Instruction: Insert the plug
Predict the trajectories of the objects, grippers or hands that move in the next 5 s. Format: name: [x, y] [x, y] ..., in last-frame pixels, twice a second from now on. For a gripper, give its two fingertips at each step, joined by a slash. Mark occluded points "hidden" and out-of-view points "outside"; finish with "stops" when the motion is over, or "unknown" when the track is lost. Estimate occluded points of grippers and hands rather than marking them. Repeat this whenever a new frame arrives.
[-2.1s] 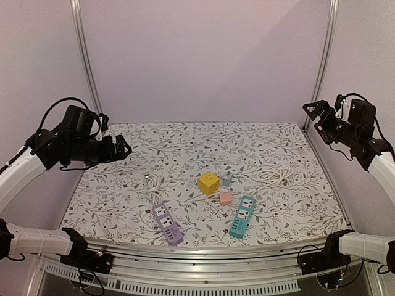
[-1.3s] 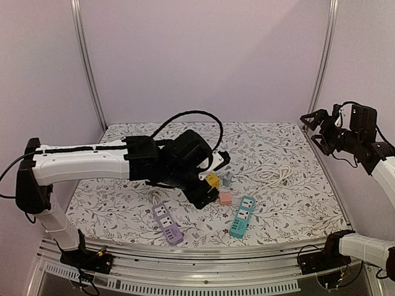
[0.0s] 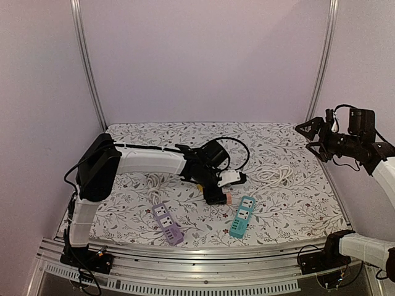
pink plug adapter: [225, 199] [226, 199] [226, 196] [225, 163] [220, 163] [217, 167] [216, 170] [217, 175] stops
robot's left gripper: [222, 187]/[224, 203] [220, 193]/[222, 205] [220, 195]/[222, 204] [220, 157]/[225, 168] [213, 166]/[218, 176] [211, 167]/[215, 178] [210, 167]/[215, 178] [210, 172]/[215, 184] [208, 172]/[214, 184] [208, 172]/[214, 184] [200, 167]/[213, 195]
robot's right gripper: [296, 128]/[306, 145] [295, 125]/[306, 142] [295, 124]/[306, 142] [288, 133]/[293, 154] [240, 141]/[246, 156] [216, 155]/[221, 166] [214, 162]/[216, 171] [213, 166]/[216, 175] [213, 170]/[216, 177] [212, 174]/[214, 178] [215, 173]/[218, 176]

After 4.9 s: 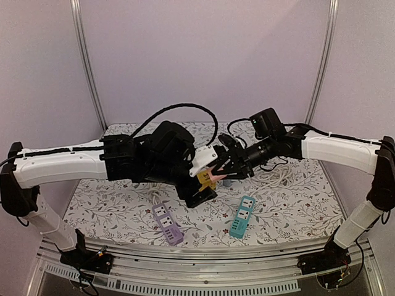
pink plug adapter: [217, 175] [238, 175] [253, 188] [251, 201] stops
robot's left gripper: [202, 168]/[216, 196] [158, 154]/[183, 171] [141, 151]/[168, 160] [132, 152]/[160, 161] [130, 151]/[157, 161] [131, 152]/[158, 162] [133, 154]/[159, 163] [132, 154]/[159, 163] [132, 154]/[158, 163] [130, 155]/[156, 163] [129, 159]/[155, 168]
robot's right gripper: [213, 173]/[216, 177] [235, 175]/[241, 178] [249, 185]/[255, 189] [248, 200]/[254, 203] stops

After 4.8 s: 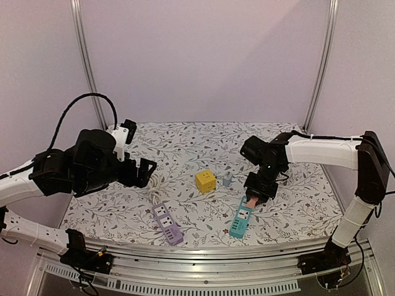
robot's left gripper: [130, 156]/[156, 165] [128, 159]/[154, 167] [125, 162]/[150, 170] [123, 164]/[149, 172] [121, 164]/[146, 171] [120, 165]/[146, 172] [120, 165]/[145, 172] [116, 167]/[140, 172] [114, 168]/[138, 172] stops
robot's right gripper: [248, 201]/[255, 204] [249, 200]/[256, 203] [252, 197]/[259, 199] [246, 192]/[253, 195] [248, 197]/[254, 200] [250, 200]/[257, 202] [249, 199]/[256, 202] [252, 199]/[258, 202] [251, 199]/[258, 202] [250, 196]/[256, 200] [247, 195]/[254, 198]

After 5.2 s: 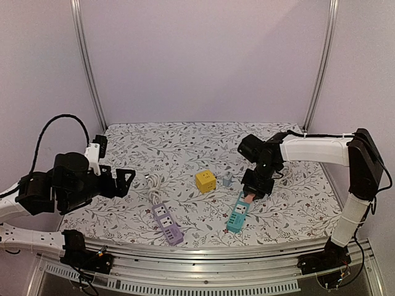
pink plug adapter: [249, 197] [249, 197] [249, 198] [237, 194] [236, 192] [237, 192] [237, 192] [237, 192] [243, 190] [246, 187] [246, 187]
teal power strip: [239, 212] [239, 212] [238, 212] [226, 205] [228, 206] [229, 207] [230, 207] [231, 207] [238, 206] [241, 205] [241, 205]
robot's left gripper: [111, 169]/[135, 173] [112, 170]/[137, 175] [126, 166]/[152, 173] [130, 162]/[157, 169] [127, 155]/[154, 160] [113, 155]/[140, 158] [115, 156]/[143, 160] [119, 152]/[147, 155] [121, 146]/[149, 151] [147, 141]/[176, 151] [202, 144]/[227, 155]
robot's right gripper: [247, 195]/[253, 198] [246, 198]/[253, 201] [245, 199]/[251, 203] [235, 195]/[241, 199] [236, 192]/[243, 195] [236, 194]/[243, 196] [236, 195]/[243, 196] [236, 195]/[242, 196] [242, 189]/[251, 190] [235, 168]/[250, 169] [263, 140]/[282, 147]

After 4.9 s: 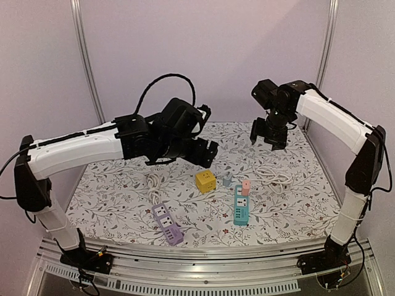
light blue plug adapter: [228, 179] [228, 179] hidden hidden hidden hidden [233, 133] [232, 104] [231, 76] stops
robot's left gripper: [188, 141]/[215, 152] [220, 159]/[240, 169] [218, 176]/[234, 185] [220, 175]/[234, 182] [225, 177]/[231, 180] [227, 160]/[234, 162] [229, 133]/[235, 133] [228, 109]/[232, 104] [228, 76]/[227, 68] [229, 81]/[228, 74] [229, 82]/[229, 75]
robot's right gripper: [254, 143]/[272, 149] [273, 144]/[294, 152] [275, 149]/[296, 156] [276, 153]/[296, 160] [277, 156]/[297, 163] [276, 154]/[295, 161] [264, 137]/[281, 146] [256, 98]/[257, 109] [248, 82]/[245, 91] [242, 75]/[239, 84] [237, 75]/[236, 82]

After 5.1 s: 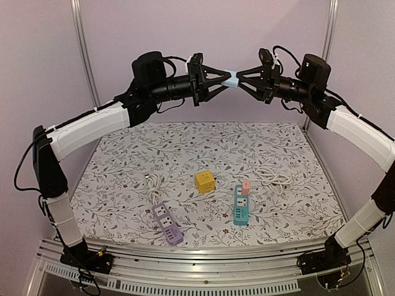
light blue plug adapter: [230, 79] [230, 81] [228, 86] [234, 91] [239, 115] [245, 140] [247, 168] [246, 183] [247, 195] stops
robot's left gripper: [229, 82]/[229, 75] [229, 84]/[230, 78] [225, 92]/[229, 78] [199, 109]/[207, 87] [168, 116]/[183, 100] [145, 131]/[167, 124] [131, 143]/[154, 139] [127, 145]/[151, 144] [126, 144]/[150, 144] [128, 145]/[152, 145] [129, 145]/[153, 145]
robot's right gripper: [237, 76]/[235, 82] [232, 79]/[232, 85] [231, 83]/[231, 89] [236, 88]/[237, 94] [242, 112]/[245, 118] [243, 135]/[248, 140] [247, 162]/[254, 167] [242, 180]/[250, 182] [243, 193]/[251, 194] stops

